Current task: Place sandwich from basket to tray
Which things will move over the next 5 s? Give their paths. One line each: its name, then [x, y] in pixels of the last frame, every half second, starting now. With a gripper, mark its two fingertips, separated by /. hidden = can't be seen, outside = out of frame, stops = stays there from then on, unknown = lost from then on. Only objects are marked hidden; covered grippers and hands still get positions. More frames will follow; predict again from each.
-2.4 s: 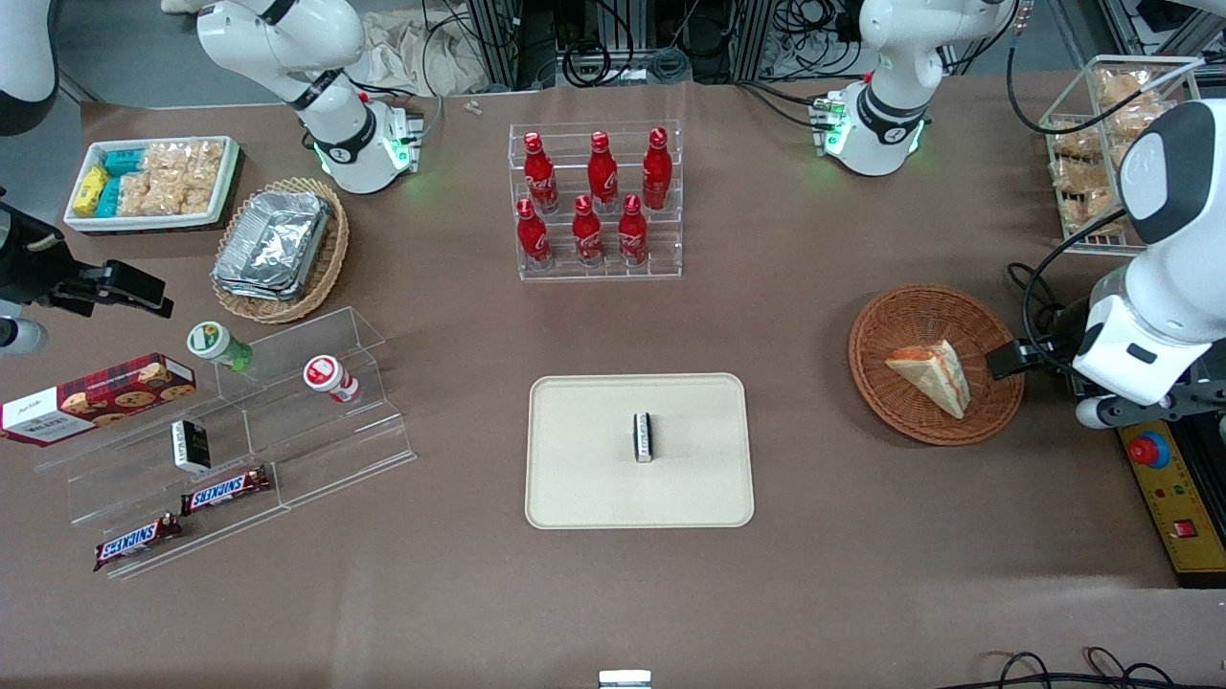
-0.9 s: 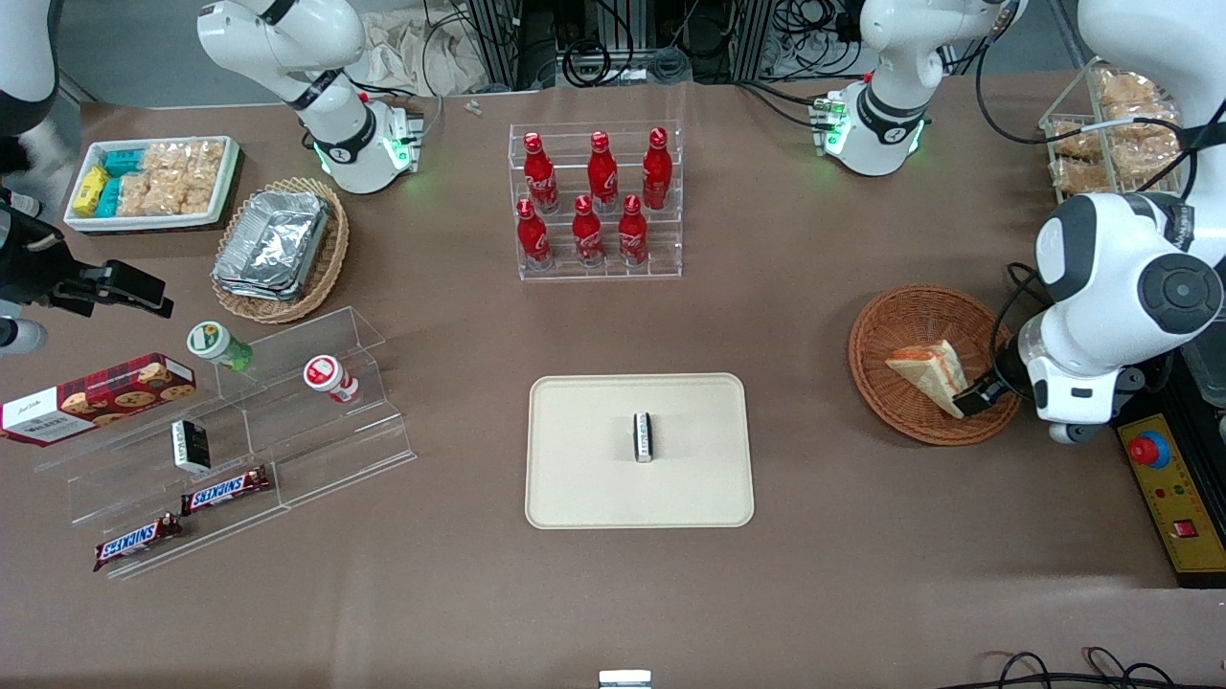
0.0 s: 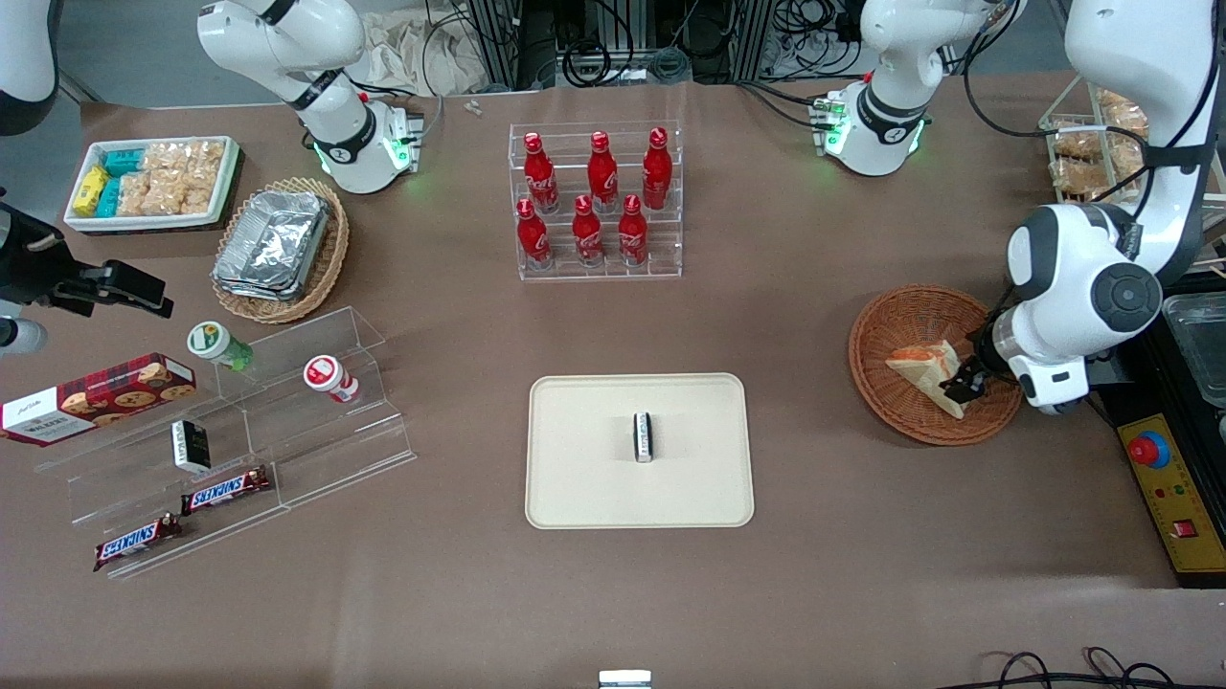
wrapped triangular sandwich: [933, 373] [933, 373] [933, 373] [933, 373] [933, 373] [933, 373] [942, 375] [926, 385] [852, 408] [763, 433] [729, 450]
gripper: [950, 389]/[973, 344] [957, 384]/[977, 339] [946, 386]/[966, 341] [933, 386]/[953, 341] [922, 383]/[941, 340] [927, 376]/[940, 351] [936, 371]/[941, 362] [920, 369]/[929, 363] [836, 382]/[846, 379] [725, 402]/[734, 400] [724, 429]/[733, 428]

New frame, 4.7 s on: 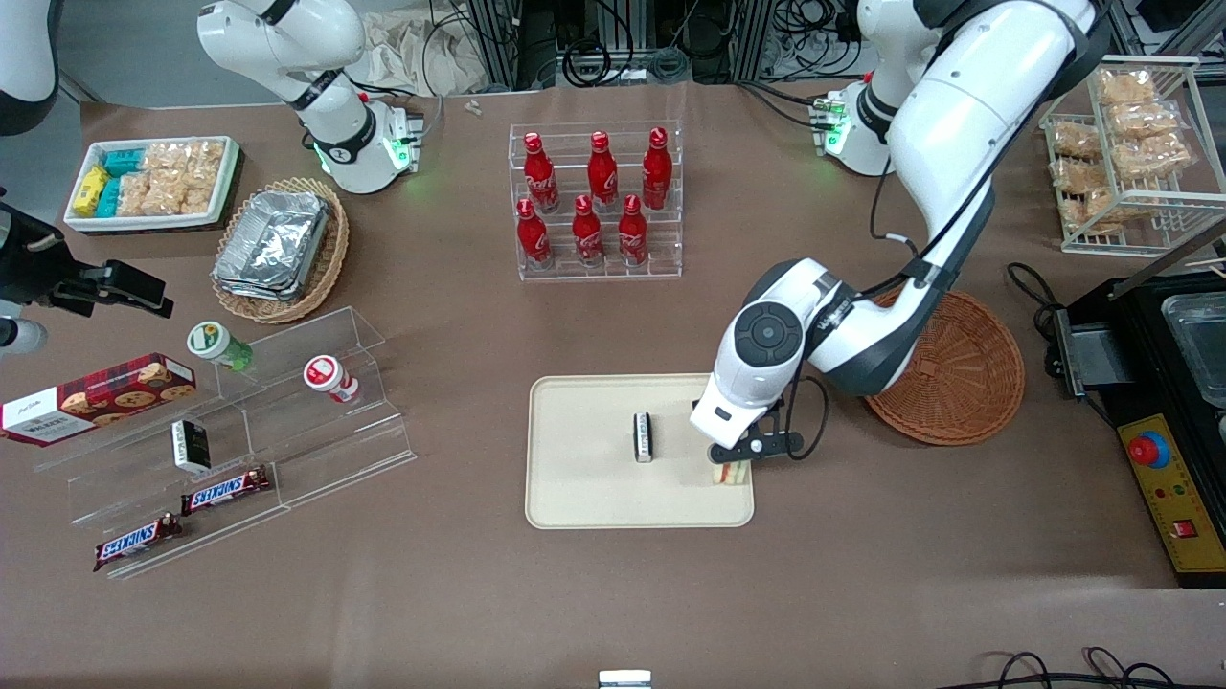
gripper: [726, 419]/[735, 418] [717, 430]/[726, 429] [700, 432]/[737, 428] [706, 436]/[761, 428] [797, 393]/[861, 377] [863, 325]/[931, 311] [950, 322]/[1024, 303] [1017, 332]/[1096, 323] [1013, 320]/[1089, 302] [1004, 323]/[1079, 306] [1002, 331]/[1074, 312]

